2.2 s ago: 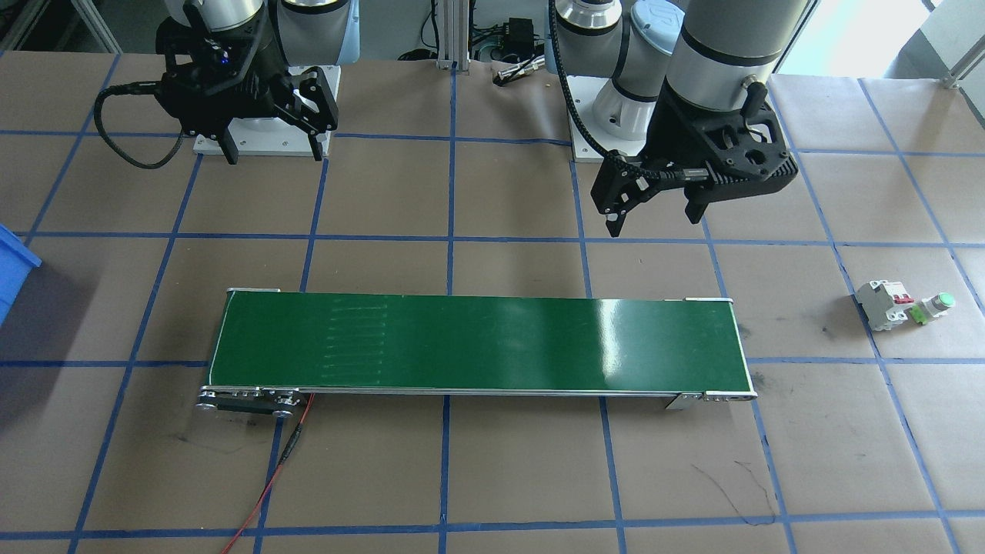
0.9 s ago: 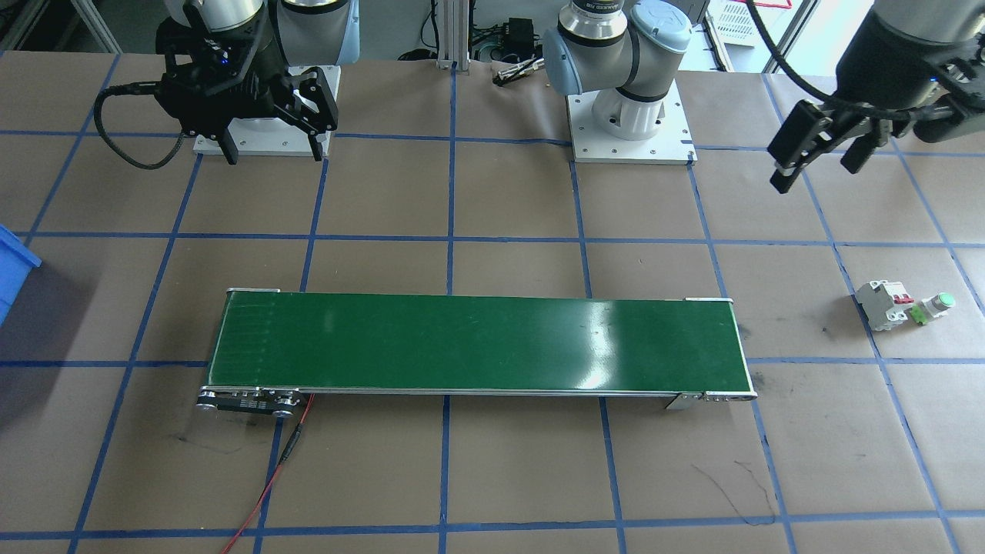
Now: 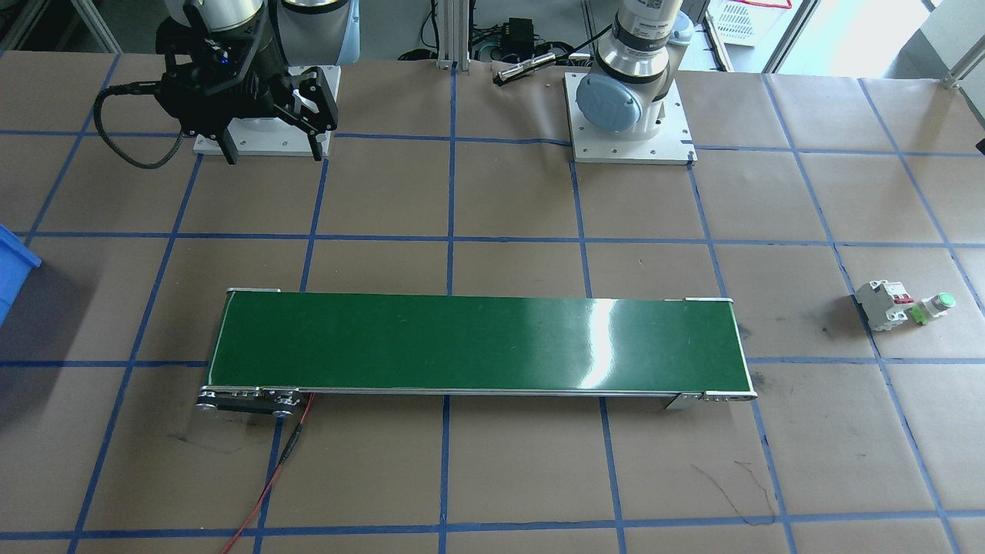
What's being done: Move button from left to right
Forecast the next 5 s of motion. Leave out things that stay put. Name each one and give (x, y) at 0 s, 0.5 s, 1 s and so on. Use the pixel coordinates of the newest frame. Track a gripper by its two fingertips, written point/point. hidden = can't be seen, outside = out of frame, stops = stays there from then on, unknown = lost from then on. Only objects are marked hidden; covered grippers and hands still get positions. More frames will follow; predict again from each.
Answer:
green push button: (930, 309) (930, 309) (930, 309) (930, 309) (930, 309) (930, 309) (930, 309) (930, 309) (930, 309) (934, 301) (953, 264)
robot's left gripper: outside outside outside outside outside/(979, 301) outside/(952, 311) (973, 309)/(933, 313) (966, 308)/(935, 311) (951, 310)/(943, 310) (948, 308)/(948, 308) (972, 263)/(972, 263)

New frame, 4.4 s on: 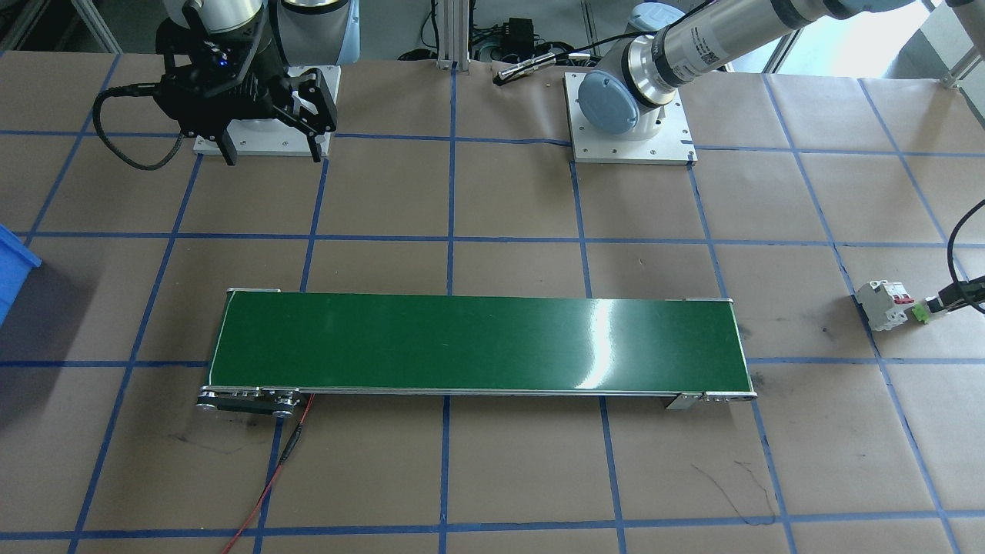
green push button: (930, 309) (948, 272) (967, 235) (917, 254) (850, 286) (785, 315) (739, 328) (709, 336) (700, 336) (686, 337) (657, 335)
robot's left gripper: (946, 309)/(946, 309) (959, 276)/(959, 276) outside (934, 210)/(934, 210) (841, 240)/(841, 240) (795, 319)/(795, 319) (738, 333)/(738, 333) (716, 338)/(716, 338) (710, 341)/(710, 341) (705, 308)/(709, 360) (708, 305)/(712, 360)

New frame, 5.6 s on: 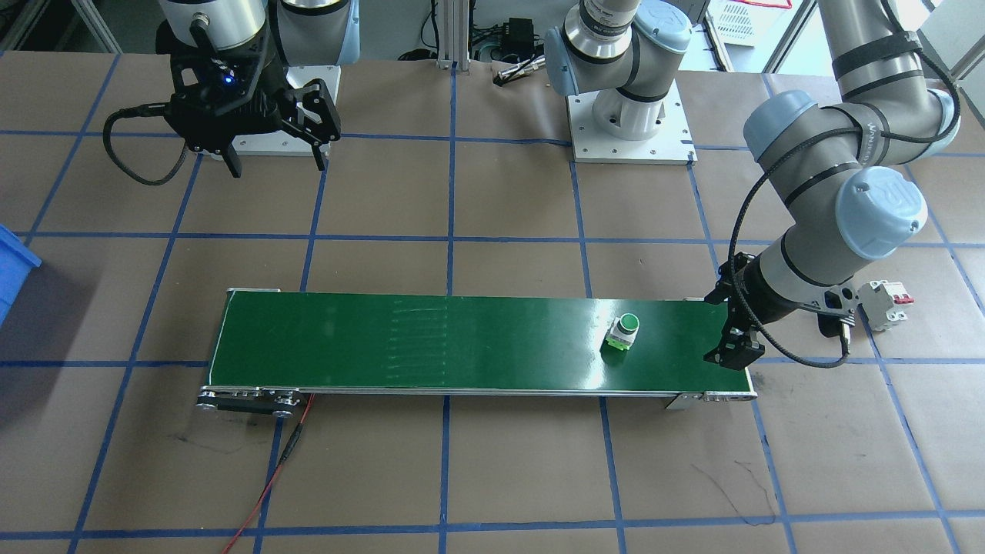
green push button: (622, 332) (581, 331) (540, 331) (497, 330) (455, 330) (413, 331) (371, 332) (291, 330) (159, 323) hidden hidden
robot's left gripper: (714, 305)/(714, 359) (737, 307)/(713, 352) (747, 261)/(686, 290) (752, 160)/(668, 172) (754, 129)/(667, 139) (754, 129)/(667, 139) (755, 128)/(668, 138) (756, 128)/(669, 139) (754, 123)/(668, 133) (756, 106)/(670, 116) (751, 117)/(665, 126)
robot's right gripper: (320, 165)/(242, 171) (331, 231)/(259, 239) (343, 299)/(281, 303) (354, 309)/(293, 304) (392, 304)/(331, 295) (421, 310)/(367, 300) (378, 323)/(377, 323) (314, 334)/(314, 334) (172, 318)/(172, 318) outside outside

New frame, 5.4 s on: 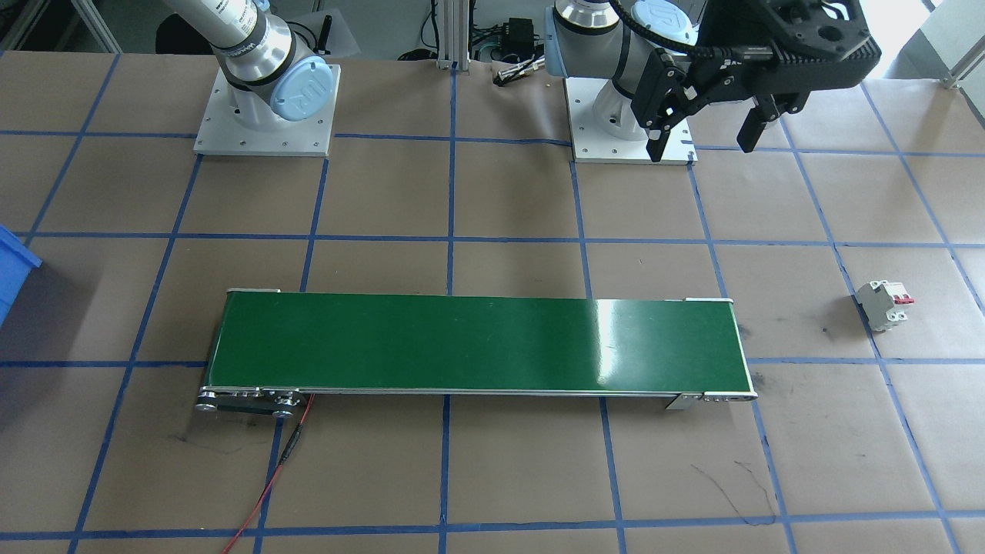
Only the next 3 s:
robot's right gripper: outside outside outside outside outside (145, 169)/(58, 186) (292, 172)/(205, 175)

